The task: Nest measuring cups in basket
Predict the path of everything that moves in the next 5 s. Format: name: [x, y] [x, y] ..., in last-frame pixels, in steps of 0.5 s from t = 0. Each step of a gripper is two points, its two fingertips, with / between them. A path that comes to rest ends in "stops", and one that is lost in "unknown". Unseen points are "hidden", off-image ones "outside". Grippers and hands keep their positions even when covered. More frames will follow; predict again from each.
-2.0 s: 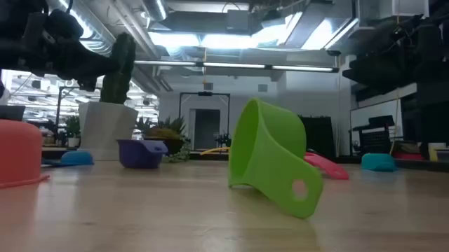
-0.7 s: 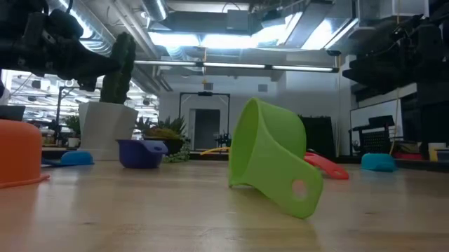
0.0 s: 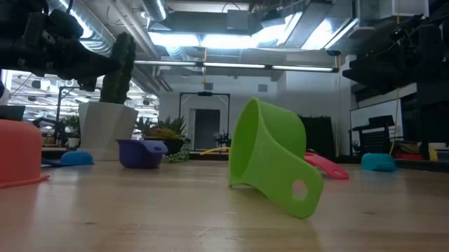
robot's left gripper: [120, 67]/[120, 66] [120, 64]/[120, 63] [124, 67]/[121, 59] [124, 62]/[121, 52] [122, 18]/[117, 4] outside outside outside outside outside outside

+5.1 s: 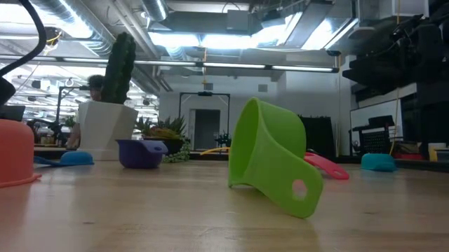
orange measuring cup: [13, 154] [13, 146] [26, 131] [78, 113] [161, 77] [221, 54] [224, 79] [222, 99] [231, 122] [236, 136] [242, 151]
robot's left gripper: outside outside outside outside [125, 124]/[125, 124] [210, 91]/[210, 91] [195, 109]/[195, 109] [203, 122]/[203, 122] [206, 140]/[206, 140] [206, 138]/[207, 142] [221, 123]/[223, 127]
robot's right gripper: [351, 75]/[344, 83] [351, 75]/[344, 83] [351, 75]/[344, 83] [351, 75]/[344, 83] [351, 75]/[344, 83] [351, 75]/[344, 83] [350, 74]/[344, 84] [350, 71]/[345, 86] [350, 71]/[344, 86] [350, 71]/[344, 86] [350, 64]/[344, 80]

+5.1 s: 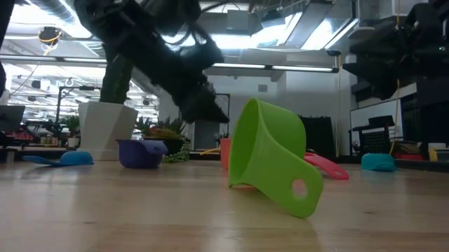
green measuring cup: [272, 155] [272, 155] [272, 155] [272, 155] [274, 155] [281, 156] [287, 144] [284, 111] [282, 78] [260, 113] [247, 123]
robot's left gripper: [228, 116]/[230, 120] [253, 80]/[256, 81] [223, 71]/[219, 69] [228, 70]/[224, 68] [243, 101]/[237, 106] [246, 119]/[240, 124] [259, 128]/[258, 131] [266, 109]/[267, 109] [248, 61]/[249, 60] [237, 95]/[238, 94] [226, 106]/[228, 105]
robot's right gripper: [351, 59]/[344, 74] [351, 58]/[344, 73] [351, 59]/[344, 74] [351, 60]/[344, 74] [350, 72]/[344, 86] [350, 73]/[344, 87] [349, 74]/[344, 88] [349, 74]/[344, 88] [355, 70]/[346, 84] stops

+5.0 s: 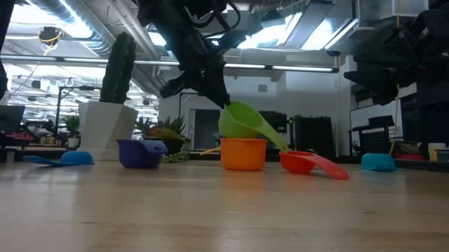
green measuring cup: [247, 123] [250, 133] [250, 148] stops
robot's left gripper: [226, 106]/[228, 105] [224, 108]/[230, 104] [222, 108]/[229, 105] [205, 116]/[211, 115] [202, 129]/[208, 128] [204, 138]/[210, 137] [205, 137]/[211, 137] [206, 137]/[212, 137] [205, 137]/[212, 137] [196, 139]/[202, 140] [209, 133]/[215, 133]
robot's right gripper: [355, 70]/[346, 84] [355, 69]/[346, 84] [366, 40]/[351, 58] [355, 21]/[341, 39] [320, 77]/[312, 91] [297, 115]/[291, 122] [292, 148]/[287, 152] [292, 145]/[284, 150] [279, 149]/[280, 150] stops

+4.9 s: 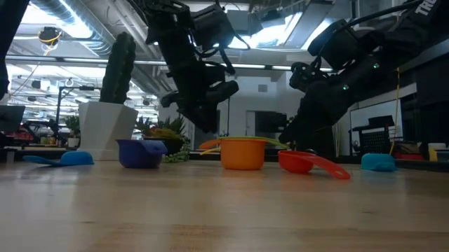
orange measuring cup: [240, 153] [240, 153] [240, 153] [242, 154] [246, 154] [246, 154] [246, 154] [246, 154] [246, 154] [247, 154] [250, 154]
robot's left gripper: [210, 132]/[216, 132] [204, 136]/[210, 137] [192, 142]/[197, 142] [203, 142]/[209, 142] [213, 138]/[219, 138] [207, 137]/[212, 137] [208, 137]/[213, 137] [210, 136]/[216, 135] [209, 135]/[216, 135] [213, 146]/[220, 146] [224, 144]/[230, 142]
robot's right gripper: [278, 149]/[280, 150] [279, 149]/[280, 150] [280, 151]/[281, 152] [279, 150]/[281, 151] [276, 147]/[278, 147] [279, 132]/[277, 136] [302, 144]/[297, 147] [293, 159]/[292, 159] [290, 157]/[289, 157] [288, 155]/[287, 155] [278, 149]/[278, 149]

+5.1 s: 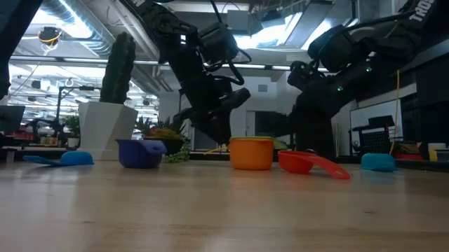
orange measuring cup: [251, 154] [253, 154] [253, 154] [249, 152] [242, 152] stops
green measuring cup: [255, 148] [256, 148] [256, 148] [251, 146] [244, 146] stops
robot's left gripper: [224, 143]/[231, 142] [222, 145]/[229, 144] [222, 145]/[229, 144] [223, 145]/[230, 144] [226, 144]/[232, 143] [218, 134]/[224, 134] [195, 103]/[197, 102] [166, 109]/[163, 109] [166, 125]/[161, 125] [159, 139]/[155, 140] [155, 151]/[152, 152]
robot's right gripper: [273, 141]/[273, 143] [277, 123]/[275, 127] [293, 148]/[294, 146] [268, 156]/[272, 155] [247, 157]/[252, 157] [267, 156]/[269, 155] [285, 114]/[284, 117] [286, 109]/[282, 114] [282, 104]/[278, 110] stops

